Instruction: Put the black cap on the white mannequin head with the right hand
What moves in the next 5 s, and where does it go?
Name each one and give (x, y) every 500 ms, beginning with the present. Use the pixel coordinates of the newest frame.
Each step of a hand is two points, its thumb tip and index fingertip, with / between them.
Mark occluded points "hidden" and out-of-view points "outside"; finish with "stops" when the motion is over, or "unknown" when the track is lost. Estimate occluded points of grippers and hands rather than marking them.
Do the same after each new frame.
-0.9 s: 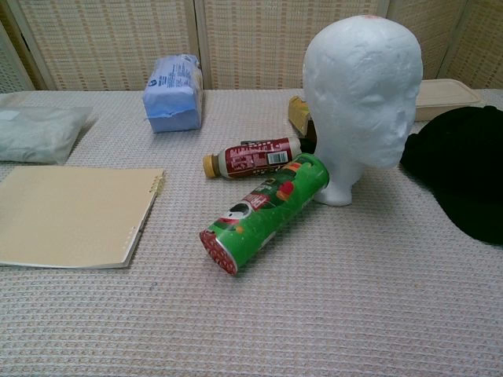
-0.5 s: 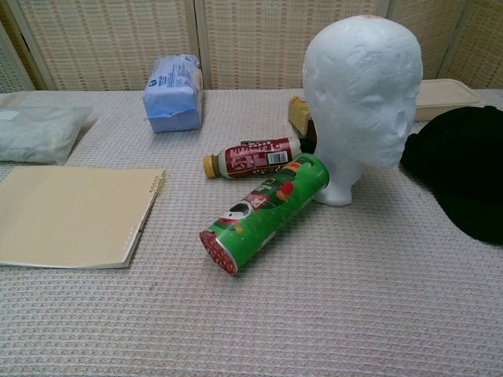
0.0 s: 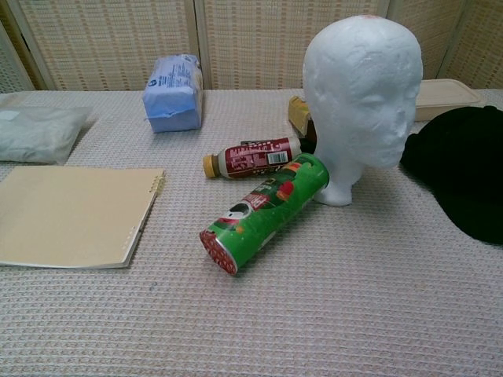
black baseball cap: (468, 167) (468, 167) (468, 167) (468, 166) (468, 165) (468, 163) (466, 148) (472, 112) (483, 87) (469, 37) (393, 8)

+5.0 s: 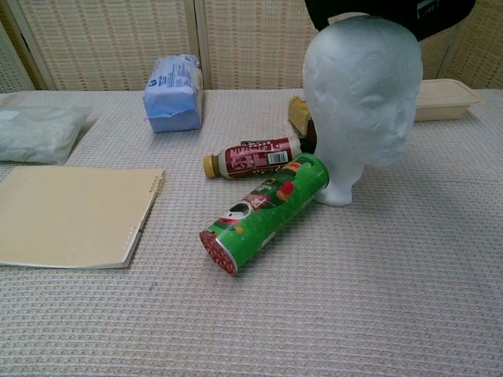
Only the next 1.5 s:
black baseball cap: (393, 8) (397, 22) (377, 57) (371, 61)
right robot hand: outside (458, 43)/(448, 4) (446, 104)/(431, 67) outside

